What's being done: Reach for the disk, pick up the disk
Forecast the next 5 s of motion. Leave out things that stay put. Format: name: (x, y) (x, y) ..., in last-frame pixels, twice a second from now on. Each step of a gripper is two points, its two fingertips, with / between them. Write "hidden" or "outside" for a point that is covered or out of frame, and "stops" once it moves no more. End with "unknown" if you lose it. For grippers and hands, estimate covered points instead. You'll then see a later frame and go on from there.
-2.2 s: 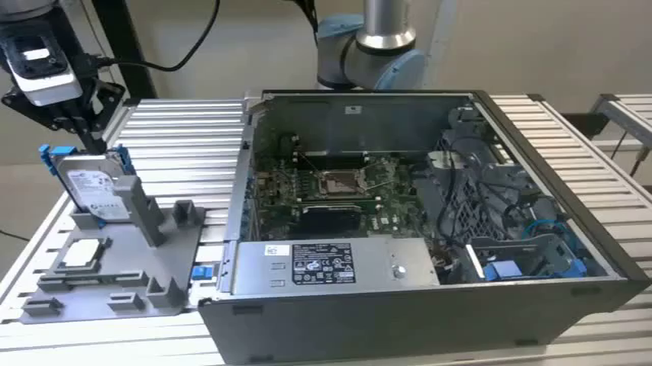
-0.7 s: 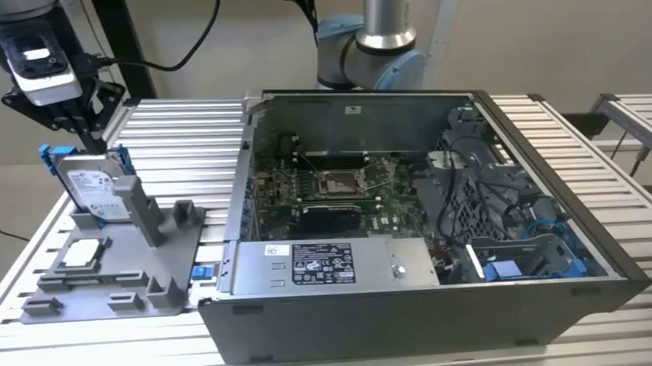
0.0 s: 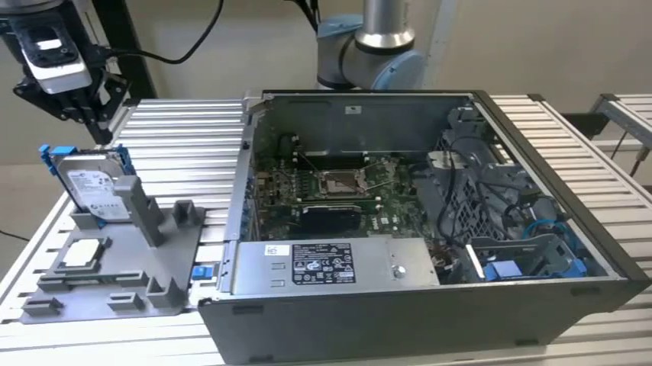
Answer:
gripper: (105, 146)/(105, 146) (107, 139)/(107, 139) (96, 139)/(96, 139) (84, 139)/(84, 139) (74, 140)/(74, 140) (64, 140)/(64, 140) (55, 141)/(55, 141) (49, 143)/(49, 143) stops

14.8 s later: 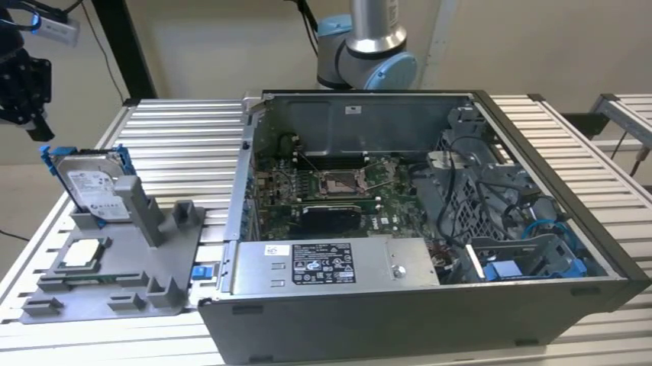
gripper: (44, 146)/(44, 146) (46, 146)/(46, 146) (49, 146)/(49, 146) (52, 146)/(52, 146) (63, 122)/(30, 158) (65, 123)/(32, 160) (69, 127)/(37, 164) (72, 132)/(41, 169) (74, 137)/(46, 174) (77, 142)/(50, 179) (80, 146)/(55, 183)

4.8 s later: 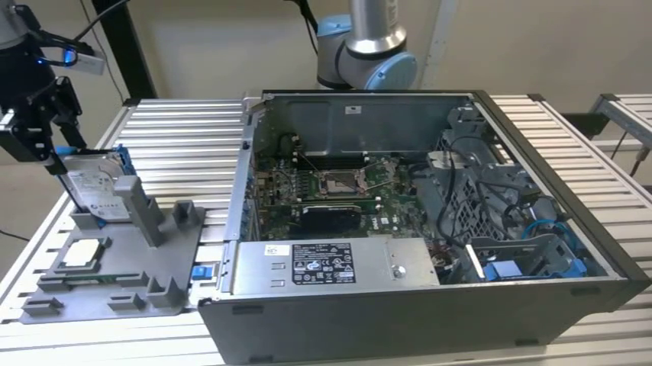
gripper: (78, 144)/(53, 181) (81, 148)/(57, 185) (84, 153)/(61, 190) (87, 157)/(65, 194) (90, 161)/(68, 198) (90, 162)/(69, 199) stops

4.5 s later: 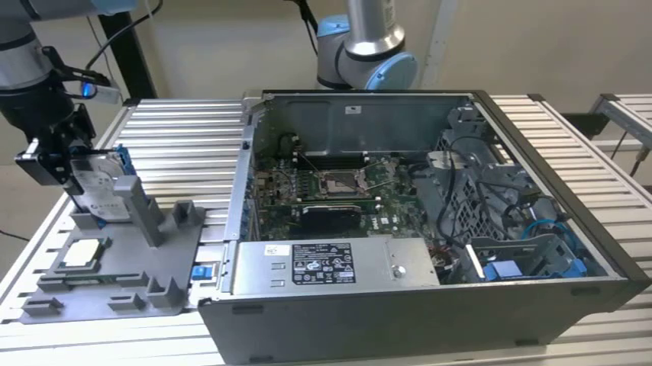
gripper: (92, 165)/(71, 202) (92, 165)/(71, 202) (92, 165)/(71, 202) (86, 189)/(86, 189) (86, 189)/(86, 189) (87, 189)/(87, 189) (86, 188)/(86, 188) (86, 187)/(86, 187) (85, 186)/(85, 186) stops

